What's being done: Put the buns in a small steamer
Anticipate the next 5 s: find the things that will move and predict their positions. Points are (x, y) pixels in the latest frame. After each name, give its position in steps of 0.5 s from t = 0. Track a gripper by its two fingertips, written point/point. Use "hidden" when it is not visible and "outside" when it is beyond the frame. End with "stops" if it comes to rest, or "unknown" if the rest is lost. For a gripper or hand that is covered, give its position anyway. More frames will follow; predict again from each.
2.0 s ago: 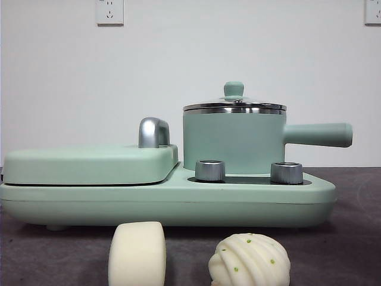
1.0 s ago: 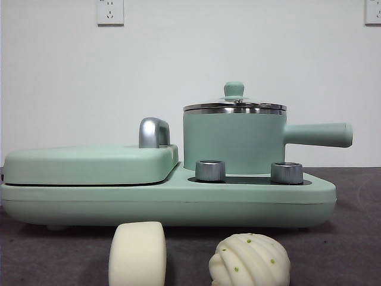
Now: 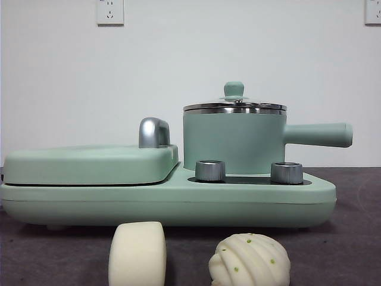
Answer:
glass lid with green knob: (235, 101) (235, 101) (235, 101) (235, 101) (235, 101) (235, 101) (235, 101) (235, 101) (227, 89) (205, 61) (165, 45)
left gripper: outside (73, 24)/(94, 0) (137, 49)/(169, 7) (194, 67)/(231, 43) (216, 93)/(253, 80) (222, 97)/(247, 93) (225, 97)/(245, 93) (227, 97)/(246, 93) (218, 83)/(237, 80) (197, 51)/(215, 47) (158, 32)/(176, 30)

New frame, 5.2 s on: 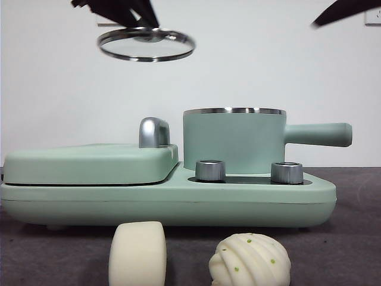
glass lid with green knob: (146, 42) (116, 49) (103, 51) (98, 52) stops
plain white bun: (138, 257) (138, 257) (138, 257) (139, 256) (146, 205) (169, 49) hidden hidden hidden hidden hidden
left gripper: (140, 29)/(158, 27) (111, 37)/(129, 36) (97, 40)/(115, 40) (92, 41)/(110, 40) stops
right gripper: (256, 0)/(313, 25) (142, 68)/(224, 115) (101, 172)/(191, 192) (104, 246)/(182, 242) (129, 195)/(169, 189) (156, 40)/(186, 44) (187, 73)/(212, 76) (214, 121)/(233, 123) (208, 127)/(239, 130) (210, 96)/(247, 101) (236, 45)/(277, 56)

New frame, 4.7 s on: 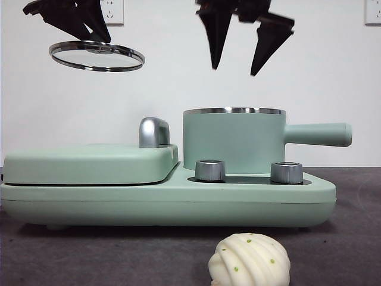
swirled bun with green specks: (250, 264) (250, 264) (250, 264) (250, 264) (256, 263) (258, 248) (247, 41) (254, 79) hidden hidden hidden
right gripper: (215, 69)/(252, 75) (254, 24)/(298, 40) (278, 78)/(329, 98) (236, 210)/(294, 194) (225, 285)/(274, 277) (239, 272)/(287, 237) (232, 52)/(267, 41) (243, 89)/(269, 78) (242, 134)/(262, 128) (229, 142)/(263, 140) (225, 95)/(263, 97)

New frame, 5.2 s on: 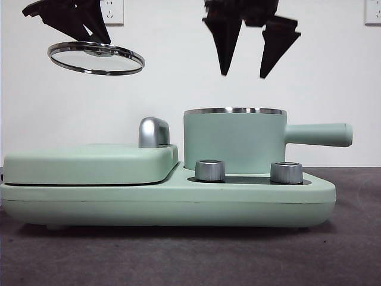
glass lid with green knob: (96, 56) (105, 55) (139, 49) (185, 33) (220, 57) (234, 83) (237, 94) (237, 99) stops
left gripper: (91, 42)/(110, 43) (100, 41)/(119, 41) (131, 32)/(151, 32) (174, 16)/(196, 13) (210, 42)/(230, 38) (224, 73)/(244, 68) (228, 86)/(247, 83) (228, 93)/(247, 90) (227, 96)/(246, 92) (223, 92)/(246, 87) (201, 63)/(250, 44)

